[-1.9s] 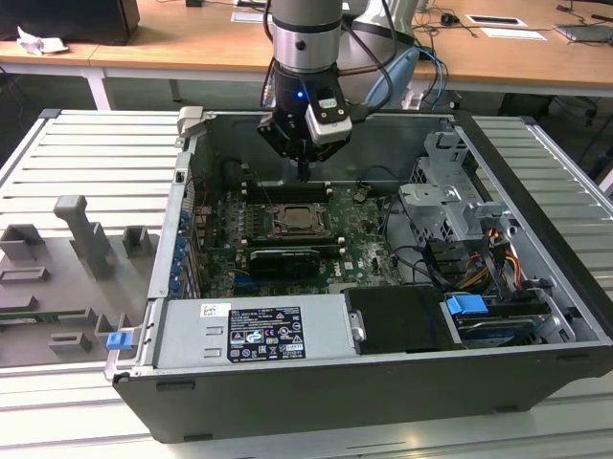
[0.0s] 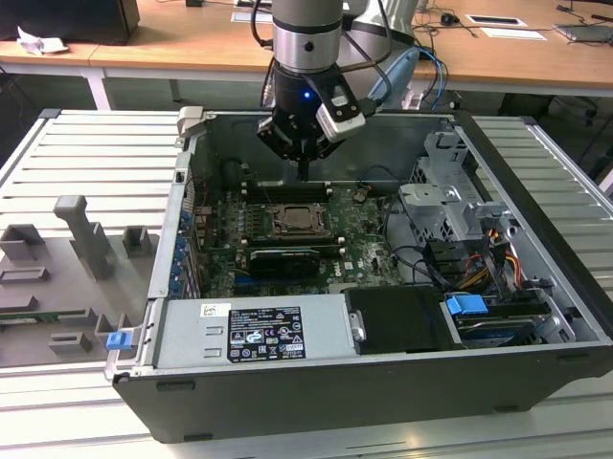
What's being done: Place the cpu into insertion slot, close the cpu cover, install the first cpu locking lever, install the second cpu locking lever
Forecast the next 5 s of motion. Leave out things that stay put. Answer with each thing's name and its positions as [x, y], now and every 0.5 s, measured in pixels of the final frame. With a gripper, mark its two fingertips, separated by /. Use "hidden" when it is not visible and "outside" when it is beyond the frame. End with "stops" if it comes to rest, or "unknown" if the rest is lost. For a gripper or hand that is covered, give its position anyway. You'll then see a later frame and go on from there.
gripper: [303, 183]/[303, 183] [303, 182]/[302, 182] [303, 182]/[302, 182] [302, 182]/[302, 182] [302, 182]/[302, 182] [299, 182]/[299, 182] [290, 183]/[290, 183] [289, 187]/[288, 187] [275, 190]/[275, 190] [272, 191]/[271, 191] [258, 192]/[258, 192]

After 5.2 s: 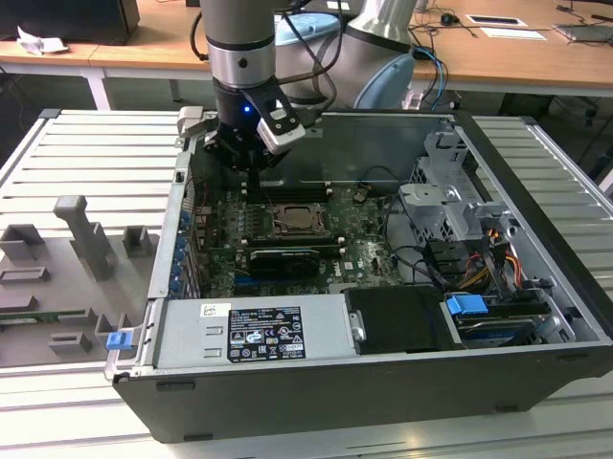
metal cpu locking lever: [264, 190] [266, 190] [268, 190] [270, 190] [272, 189] [283, 192] [293, 196] stops
gripper: [254, 192]/[254, 193] [250, 192]/[250, 192] [251, 189]/[251, 189] [255, 188]/[255, 188] [266, 188]/[266, 188] [283, 188]/[283, 189] [293, 189]/[293, 189] [294, 191]/[294, 191] [294, 193]/[294, 193] [298, 195]/[297, 195] [300, 195]/[300, 195]

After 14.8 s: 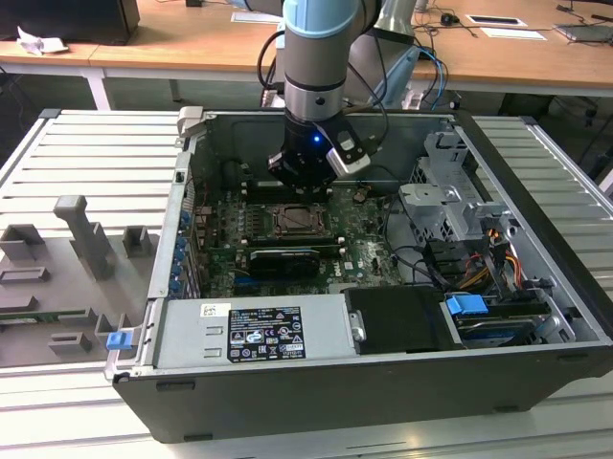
gripper: [307, 206]/[307, 206] [307, 207]/[307, 207] [308, 208]/[307, 208] [308, 209]/[307, 209] [308, 209]/[307, 209] [308, 208]/[307, 208] [308, 207]/[308, 207] [308, 207]/[308, 207] [309, 211]/[309, 211] [310, 216]/[309, 216] [310, 218]/[310, 218]

